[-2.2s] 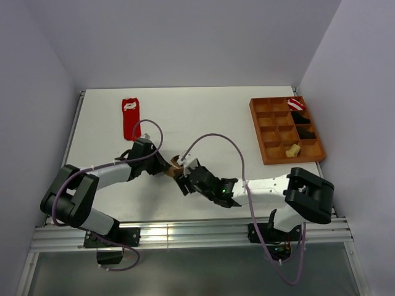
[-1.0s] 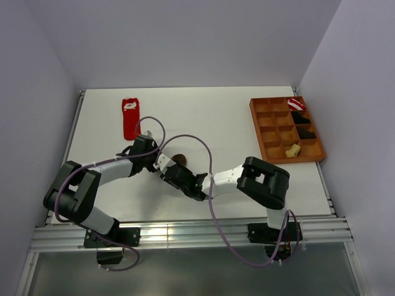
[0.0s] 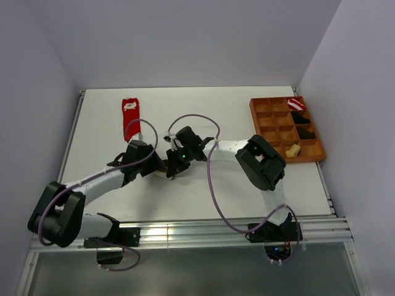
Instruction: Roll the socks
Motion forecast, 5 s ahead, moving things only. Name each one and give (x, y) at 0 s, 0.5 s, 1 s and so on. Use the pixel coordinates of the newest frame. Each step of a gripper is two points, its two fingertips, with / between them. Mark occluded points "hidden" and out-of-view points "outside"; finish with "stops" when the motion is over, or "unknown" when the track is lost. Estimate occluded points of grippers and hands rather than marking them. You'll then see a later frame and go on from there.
robot's left gripper: (154, 168)/(164, 163) (145, 174)/(154, 166) (148, 181)/(156, 171) (152, 177)/(159, 169) (156, 174)/(159, 171) (157, 173)/(160, 171) (158, 172)/(161, 170) (160, 172)/(163, 170) (160, 172)/(164, 170) (160, 172)/(164, 170) (149, 159)/(164, 153)
robot's right gripper: (169, 177)/(169, 176) (167, 178)/(168, 177) (165, 182)/(166, 182) (165, 183)/(166, 183) (167, 182)/(168, 183) (173, 176)/(182, 172) (163, 183)/(174, 170) (162, 187)/(172, 173) (162, 182)/(169, 172) (164, 181)/(169, 174) (167, 180)/(173, 175)

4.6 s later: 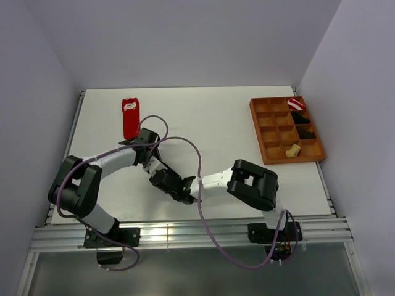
brown and beige sock: hidden hidden (197, 162) (221, 149) hidden (273, 151) stops
robot's left gripper: (160, 172)/(164, 170) (147, 153)/(162, 146) (113, 131)/(128, 121) (98, 147)/(115, 137) (94, 152)/(113, 142) stops
robot's right gripper: (164, 181)/(169, 174) (169, 180)/(174, 175) (194, 173)/(201, 170) (243, 142)/(251, 143) (280, 145)/(287, 149) (271, 150)/(278, 153) (273, 150)/(279, 154) (271, 152)/(276, 156) (271, 150)/(279, 156) (275, 149)/(278, 152) (272, 154)/(274, 156)

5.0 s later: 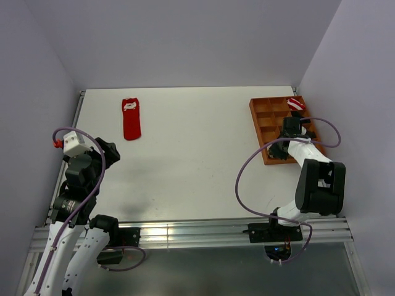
red sock with white motif: (131, 119) (131, 119) (131, 119) (131, 119) (131, 119) (131, 119) (135, 120) (148, 138) (163, 169) (162, 171) (164, 157)
robot's left gripper: (94, 153)/(113, 144) (94, 153)/(113, 144) (94, 153)/(113, 144) (95, 153)/(114, 144) (108, 153)/(126, 145) (124, 134)/(138, 126) (132, 134)/(141, 128) (164, 153)/(172, 150) (142, 174)/(155, 167) (149, 176)/(159, 167) (146, 164)/(156, 155)
robot's right gripper: (271, 154)/(274, 156) (276, 140)/(279, 143) (278, 146)/(279, 147) (280, 133)/(285, 138) (281, 113)/(295, 121) (247, 134)/(260, 138) (241, 141)/(255, 141) (240, 142)/(253, 143) (237, 144)/(250, 145) (235, 148)/(247, 148) (235, 149)/(246, 149)

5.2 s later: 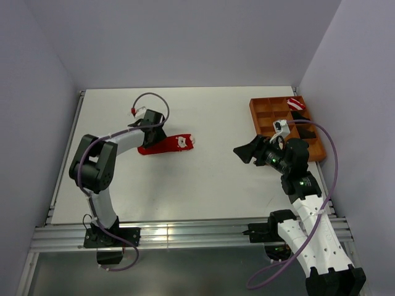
red sock with white motif: (166, 144) (177, 142) (175, 144) (162, 151) (161, 152) (161, 152) (161, 151) (164, 151) (169, 152) (178, 160) (180, 161)
robot's left gripper: (150, 144)/(161, 138) (180, 135)/(193, 135) (188, 147)/(198, 149) (178, 164)/(191, 169) (181, 166)/(192, 172) (175, 166)/(185, 171) (179, 165)/(186, 168) (187, 162)/(187, 162) (192, 164)/(192, 164) (199, 171)/(199, 171) (201, 169)/(201, 169)
robot's right gripper: (234, 149)/(246, 149) (234, 151)/(245, 152) (234, 154)/(245, 154) (234, 155)/(246, 156) (235, 157)/(246, 158) (234, 159)/(245, 159) (234, 159)/(245, 160) (234, 160)/(245, 160) (232, 160)/(242, 161) (219, 162)/(229, 164) (207, 169)/(217, 174)

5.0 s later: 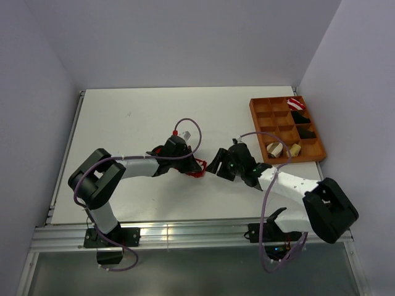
robot's left gripper: (201, 169)/(201, 169) (200, 170)/(200, 170) (200, 171)/(200, 171) (199, 172)/(201, 172) (198, 170)/(205, 173) (194, 172)/(204, 178) (194, 174)/(202, 179) (198, 175)/(201, 176) (199, 176)/(199, 176) (197, 175)/(197, 175) (192, 174)/(192, 174)
robot's right gripper: (206, 169)/(217, 173) (199, 160)/(209, 166) (201, 164)/(206, 167) (204, 167)/(204, 167) (203, 168)/(203, 168) (203, 169)/(203, 169) (202, 170)/(202, 170) (202, 170)/(202, 170) (202, 169)/(202, 169) (203, 155)/(209, 159) (205, 163)/(210, 166)

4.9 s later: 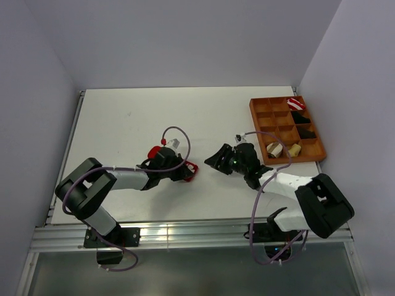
robot's left gripper: (193, 174)/(193, 174) (193, 169)/(193, 169) (192, 173)/(192, 173) (193, 173)/(193, 173) (193, 173)/(193, 173) (191, 176)/(193, 174) (185, 166)/(192, 165) (190, 174)/(196, 176) (192, 173)/(198, 176) (192, 175)/(197, 177) (189, 174)/(195, 176)
robot's right gripper: (205, 161)/(211, 164) (198, 169)/(203, 172) (197, 168)/(200, 171) (195, 168)/(199, 171) (194, 169)/(196, 170) (195, 170)/(195, 170) (196, 168)/(196, 168) (196, 169)/(196, 169) stops

